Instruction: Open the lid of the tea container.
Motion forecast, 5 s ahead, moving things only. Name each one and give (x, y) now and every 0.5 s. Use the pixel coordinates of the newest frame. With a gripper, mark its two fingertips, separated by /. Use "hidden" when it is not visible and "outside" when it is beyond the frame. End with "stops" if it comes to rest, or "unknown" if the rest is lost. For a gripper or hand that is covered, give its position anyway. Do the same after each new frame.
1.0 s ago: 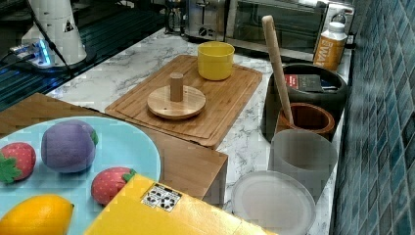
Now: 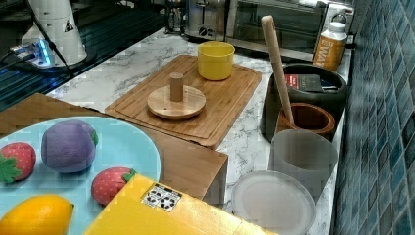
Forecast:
black robot gripper: outside outside (156, 51)/(196, 55) (159, 59)/(199, 62) (163, 74)/(203, 75) (160, 85)/(199, 86) (160, 90)/(197, 92) (160, 95)/(195, 96) (162, 98)/(193, 98) (170, 99)/(192, 99) (173, 99)/(190, 100)

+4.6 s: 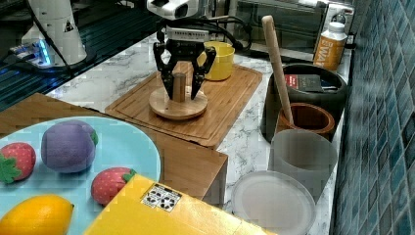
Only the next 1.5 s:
round wooden lid with handle: (178, 101) (180, 101) (184, 91) (190, 67)
black robot gripper: (171, 99)/(192, 99) (173, 99)/(190, 100) (177, 89)/(191, 90) (182, 64)/(198, 65)

